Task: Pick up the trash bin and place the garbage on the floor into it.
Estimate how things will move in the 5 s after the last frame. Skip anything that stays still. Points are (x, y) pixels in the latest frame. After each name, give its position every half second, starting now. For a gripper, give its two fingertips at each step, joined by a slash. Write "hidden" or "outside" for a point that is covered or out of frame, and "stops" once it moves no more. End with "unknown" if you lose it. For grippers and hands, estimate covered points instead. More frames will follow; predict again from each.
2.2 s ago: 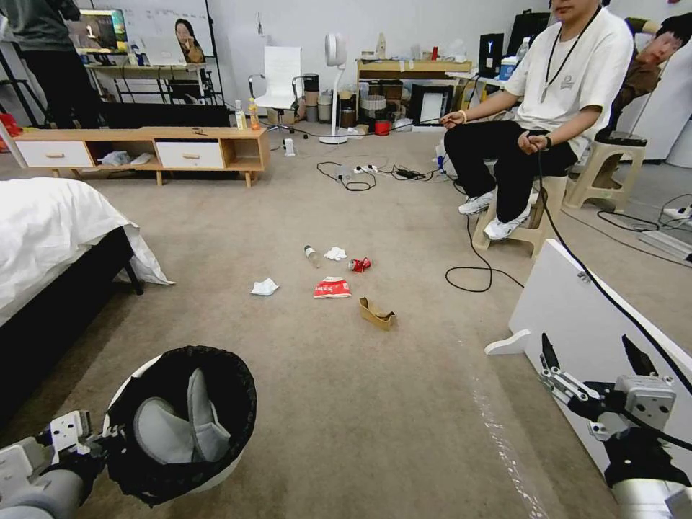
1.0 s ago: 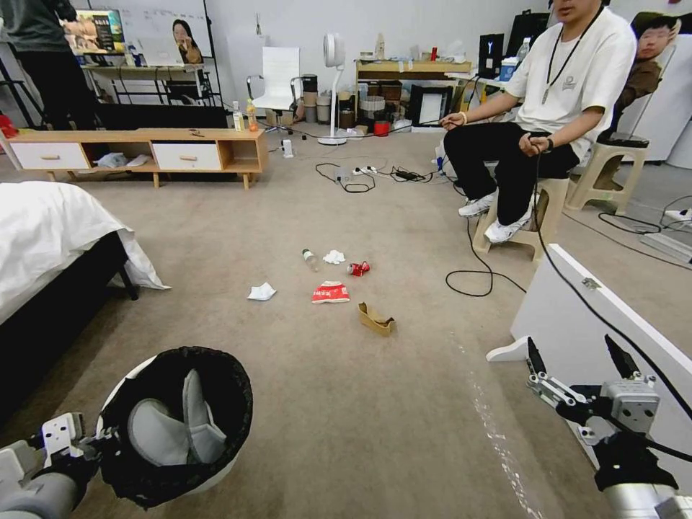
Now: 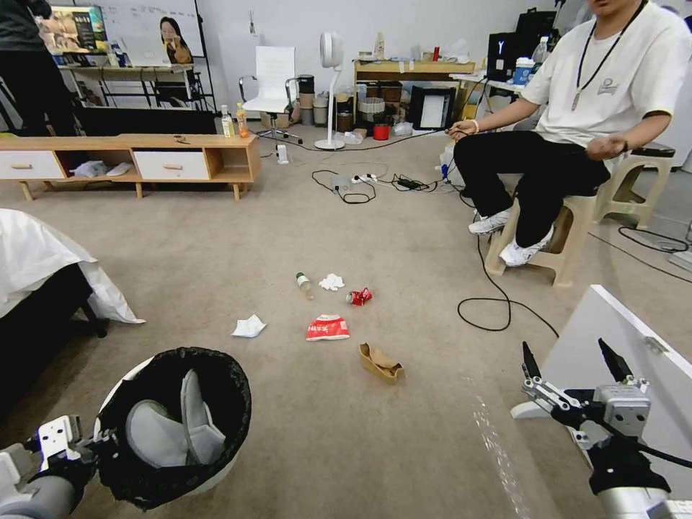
brown paper bag: (381, 364) (384, 378) (390, 389) (409, 393) (428, 397) (436, 399) (439, 406) (443, 420) (447, 431) stops
red paper wrapper: (328, 329) (328, 339) (332, 347) (352, 348) (372, 348) (379, 348) (380, 353) (382, 364) (385, 371) stops
robot's right gripper: (602, 347)/(526, 348) (599, 348)/(524, 350) (595, 348)/(520, 350) (594, 348)/(520, 350) (593, 348)/(519, 350) stops

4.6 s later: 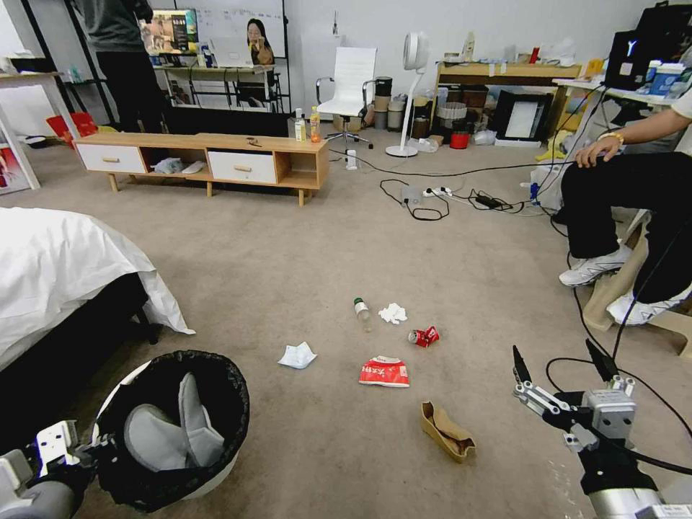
white trash bin with black liner: (172, 430) (174, 432) (176, 433) (176, 437) (172, 446) (169, 452) (167, 455) (164, 458) (161, 460) stops
robot's left gripper: (113, 431)/(114, 430) (113, 431)/(115, 430) (118, 432)/(119, 431) (118, 439)/(119, 438) (112, 451)/(113, 450) (110, 458)/(111, 457) (113, 463)/(115, 462) (105, 467)/(106, 466) (102, 469)/(103, 468) (97, 473)/(99, 472) (96, 475)/(97, 474)
robot's right gripper: (589, 348)/(516, 352) (587, 348)/(514, 353) (578, 345)/(508, 352) (536, 363)/(480, 369) (500, 392)/(454, 401) (491, 425)/(448, 434) (479, 429)/(439, 437) (462, 424)/(425, 432) (462, 432)/(426, 441) (452, 429)/(417, 437) (453, 437)/(419, 446)

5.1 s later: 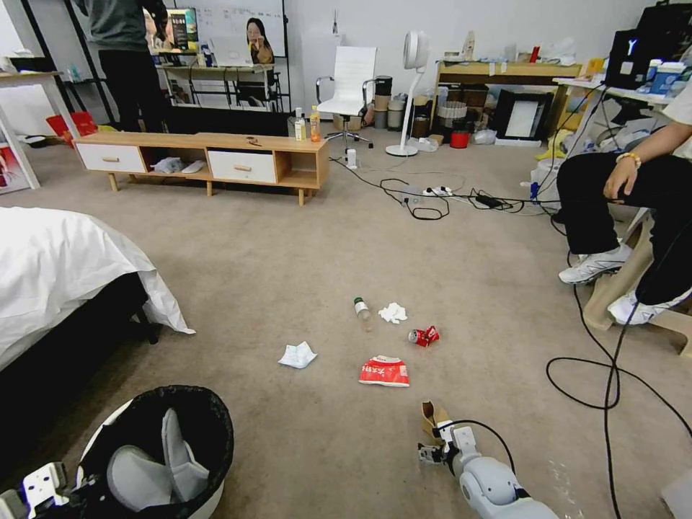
white trash bin with black liner: (157, 463) (157, 464) (157, 465) (157, 462) (160, 454) (163, 446) (171, 435) (189, 420) (208, 407) (213, 403) (218, 400)
brown paper bag: (448, 432) (445, 433) (442, 434) (441, 422) (423, 372) (406, 321) (328, 288) (221, 287) (172, 317) (187, 344) (202, 372)
robot's left gripper: (96, 474)/(97, 474) (96, 475)/(98, 474) (95, 477)/(96, 477) (98, 475)/(99, 474) (100, 466)/(101, 465) (107, 454)/(108, 453) (109, 444)/(111, 444) (130, 422)/(131, 421) (161, 401)/(162, 401) (164, 396)/(165, 395) (164, 395)/(165, 394)
robot's right gripper: (454, 438)/(420, 447) (449, 439)/(427, 445) (437, 445)/(433, 446) (441, 435)/(441, 435) (462, 392)/(462, 392) (412, 320)/(412, 320) (334, 267)/(334, 267) (217, 293)/(217, 293) (149, 330)/(149, 330) (172, 357)/(172, 358) (193, 378)/(192, 378)

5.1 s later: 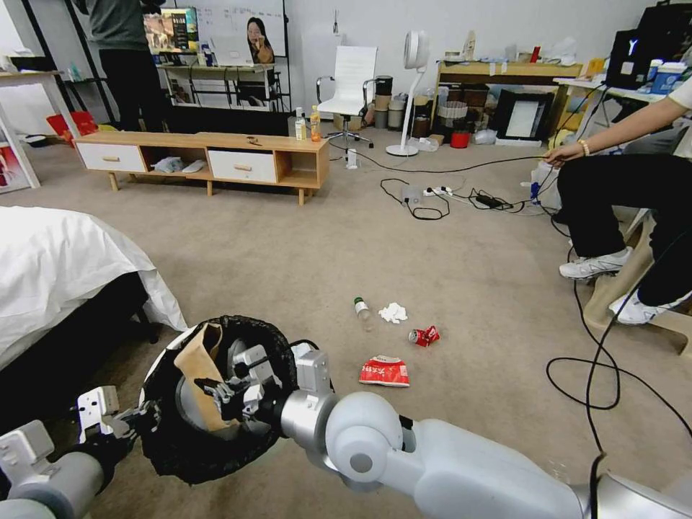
white trash bin with black liner: (220, 399) (219, 401) (218, 403) (217, 407) (216, 412) (205, 418) (191, 426) (184, 432) (177, 438) stops
brown paper bag: (205, 377) (211, 396) (216, 414) (216, 416) (215, 421) (204, 427) (191, 436) (185, 443) (180, 449) stops
robot's left gripper: (164, 395)/(165, 394) (165, 396)/(166, 396) (165, 398)/(166, 398) (163, 402)/(164, 401) (162, 407)/(163, 407) (152, 413)/(154, 413) (124, 427)/(126, 426) (100, 446)/(101, 445) (105, 447)/(107, 446) (111, 445)/(113, 445) (113, 445)/(114, 445)
robot's right gripper: (197, 382)/(197, 383) (216, 389)/(210, 393) (231, 367)/(196, 386) (259, 333)/(211, 357) (295, 281)/(248, 295) (375, 225)/(333, 228) (511, 251)/(458, 256) (546, 296)/(484, 300) (558, 313)/(493, 314) (561, 325)/(495, 322) (559, 327)/(494, 324)

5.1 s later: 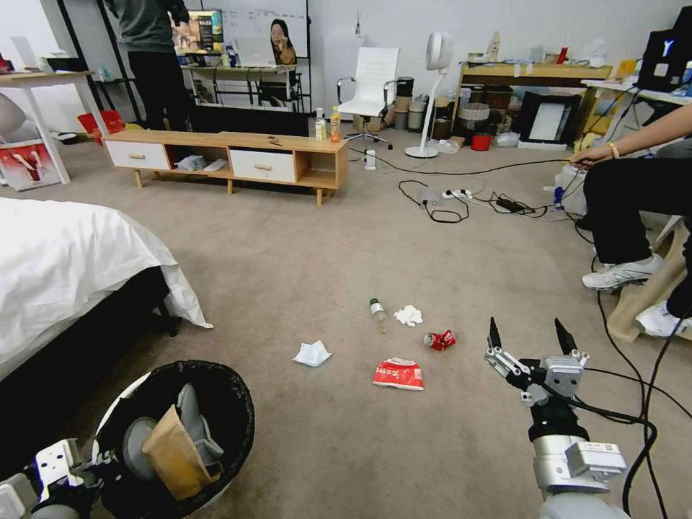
red paper wrapper: (398, 375) (400, 375) (401, 379) (408, 404) (412, 428) (413, 433) (415, 447) (417, 453) stops
robot's right gripper: (558, 326)/(494, 323) (558, 326)/(493, 324) (558, 328)/(494, 326) (558, 329)/(493, 327) (558, 329)/(493, 327) (556, 328)/(491, 328) (555, 329)/(491, 329) (552, 329)/(488, 329) (534, 325)/(474, 332) (487, 357)/(440, 370) (477, 391)/(446, 425)

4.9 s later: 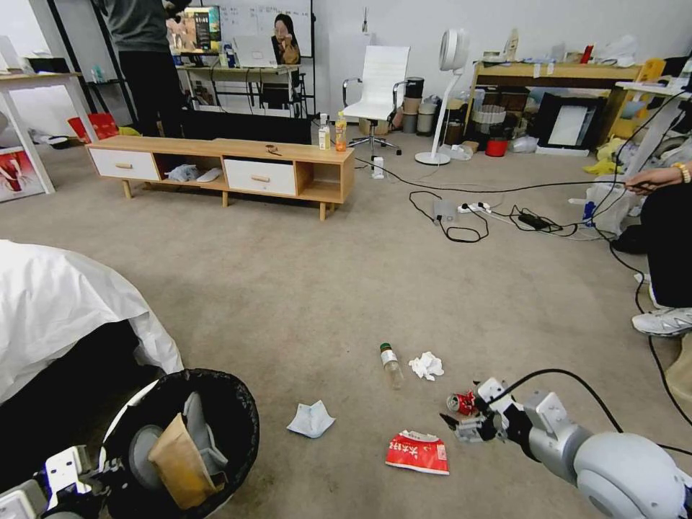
white trash bin with black liner: (181, 449) (184, 455) (182, 460) (183, 465) (182, 468) (181, 469) stops
brown paper bag: (184, 463) (186, 470) (184, 475) (185, 479) (184, 482) (183, 483) stops
red paper wrapper: (417, 453) (417, 453) (417, 453) (417, 453) (417, 453) (419, 452) (421, 450) (424, 448) (425, 443) (421, 437) (413, 435)
robot's left gripper: (118, 454)/(119, 453) (122, 462)/(124, 461) (118, 469)/(120, 468) (120, 473)/(122, 473) (122, 476)/(123, 476) (119, 478)/(120, 477) (121, 479)/(122, 479) (123, 480)/(124, 479) (125, 479)/(126, 478) (121, 484)/(122, 483) (120, 484)/(122, 483)
robot's right gripper: (477, 385)/(442, 416) (472, 405)/(447, 442) (427, 410)/(404, 447) (420, 431)/(399, 467) (423, 434)/(403, 470) (422, 437)/(402, 472) (432, 439)/(412, 473) (443, 435)/(423, 468) (440, 422)/(419, 453) (427, 412)/(407, 441) (418, 420)/(406, 439)

